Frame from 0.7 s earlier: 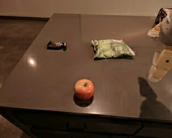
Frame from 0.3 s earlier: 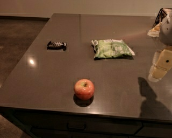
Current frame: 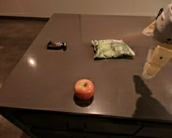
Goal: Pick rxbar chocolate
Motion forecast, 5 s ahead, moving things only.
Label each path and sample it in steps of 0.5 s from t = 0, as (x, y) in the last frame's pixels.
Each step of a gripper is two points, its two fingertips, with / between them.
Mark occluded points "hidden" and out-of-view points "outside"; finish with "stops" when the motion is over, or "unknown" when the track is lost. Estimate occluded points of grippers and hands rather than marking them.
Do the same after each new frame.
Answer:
robot gripper: (146, 77)/(143, 32) (128, 70)/(127, 30) (113, 64)/(115, 29) (100, 59)/(104, 28) (88, 58)/(95, 29) (78, 57)/(86, 30) (72, 56)/(80, 31) (66, 55)/(74, 32) (62, 54)/(69, 32) (58, 54)/(65, 33) (58, 54)/(64, 35)

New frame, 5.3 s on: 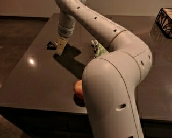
black chocolate RXBAR: (57, 46) (57, 45) (59, 45) (62, 46) (65, 50) (69, 59) (71, 65) (73, 70) (74, 74) (75, 76) (76, 77)
robot gripper: (59, 54)/(64, 36) (60, 52)/(63, 41) (62, 49)/(64, 44) (66, 50)/(67, 44) (73, 54)/(73, 48) (78, 63)/(76, 55) (81, 68)/(77, 59) (84, 72)/(78, 62) (86, 75)/(78, 65) (87, 77)/(79, 67) (92, 80)/(75, 64)

